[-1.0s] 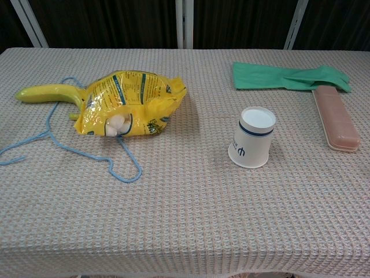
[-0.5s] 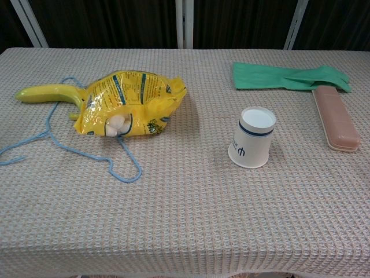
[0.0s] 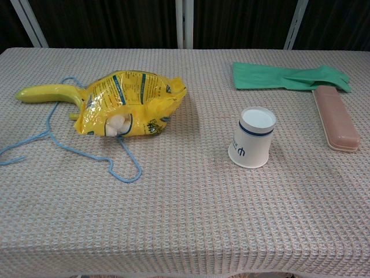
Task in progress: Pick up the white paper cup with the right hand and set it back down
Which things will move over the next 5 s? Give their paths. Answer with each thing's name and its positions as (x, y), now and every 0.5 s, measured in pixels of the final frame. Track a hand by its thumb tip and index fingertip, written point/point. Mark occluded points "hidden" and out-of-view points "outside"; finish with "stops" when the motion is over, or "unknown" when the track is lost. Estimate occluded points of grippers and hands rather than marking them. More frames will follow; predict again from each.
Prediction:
white paper cup: (252, 138) (252, 138) (252, 138) (252, 127) (249, 105) (264, 108) (257, 96) (257, 96) (253, 94) (248, 93) (252, 102)
right robot hand: outside (304, 144)/(236, 76) (275, 150)/(225, 110) (265, 139)/(236, 106) (254, 120)/(247, 86) (279, 122)/(274, 66) (286, 110)/(253, 44) (266, 114)/(242, 64) (251, 110)/(237, 78) (246, 103)/(237, 74) (252, 106)/(251, 72)

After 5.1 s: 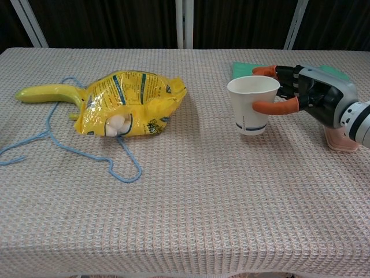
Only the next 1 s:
white paper cup: (253, 104) (257, 125) (265, 123)
right robot hand: (254, 106)/(254, 72) (260, 131)/(257, 98) (284, 135)/(273, 78)

